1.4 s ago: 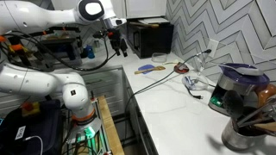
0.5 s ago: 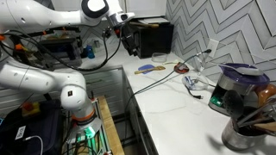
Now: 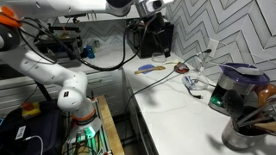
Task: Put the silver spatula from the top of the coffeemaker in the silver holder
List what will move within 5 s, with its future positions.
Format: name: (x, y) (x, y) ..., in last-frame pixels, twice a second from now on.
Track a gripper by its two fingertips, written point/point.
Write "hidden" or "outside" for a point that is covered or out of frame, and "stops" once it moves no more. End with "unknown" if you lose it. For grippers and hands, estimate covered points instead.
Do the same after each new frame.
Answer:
gripper: (169, 57)/(164, 54) (188, 55)/(181, 50) (193, 55)/(188, 49) (219, 69)/(213, 59) (225, 78)/(219, 66) (225, 76)/(219, 65) (234, 71)/(231, 56) (248, 82)/(246, 66) (248, 78)/(246, 62) (252, 71)/(250, 54) (255, 79)/(253, 63)

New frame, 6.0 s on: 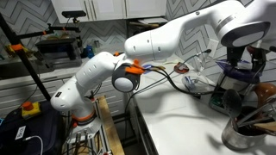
silver spatula: (236, 65) (236, 65) (236, 65) (236, 65) (238, 64) (248, 60) (268, 45) hidden hidden hidden hidden
gripper: (255, 72)/(253, 55) (251, 71)/(250, 55) (247, 73)/(246, 59) (246, 71)/(246, 64) (248, 69)/(248, 68) (266, 63)/(266, 63) outside outside outside outside outside

